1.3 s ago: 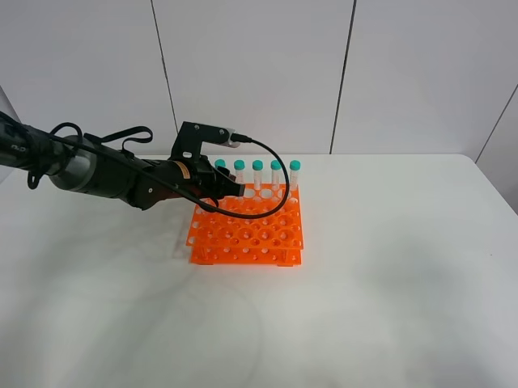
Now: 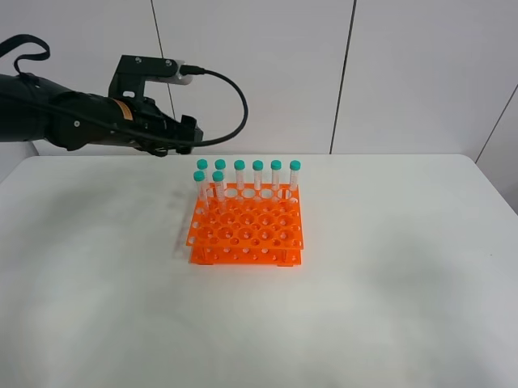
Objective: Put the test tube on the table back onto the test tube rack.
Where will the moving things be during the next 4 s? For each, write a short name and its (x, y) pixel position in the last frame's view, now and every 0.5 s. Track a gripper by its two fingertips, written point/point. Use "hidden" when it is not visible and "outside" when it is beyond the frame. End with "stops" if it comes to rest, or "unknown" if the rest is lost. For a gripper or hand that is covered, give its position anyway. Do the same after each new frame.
black robot gripper: (199, 137)/(188, 131) (148, 141)/(137, 135) (113, 157)/(101, 151) (80, 166)/(68, 161) (52, 171)/(39, 166) outside outside outside outside

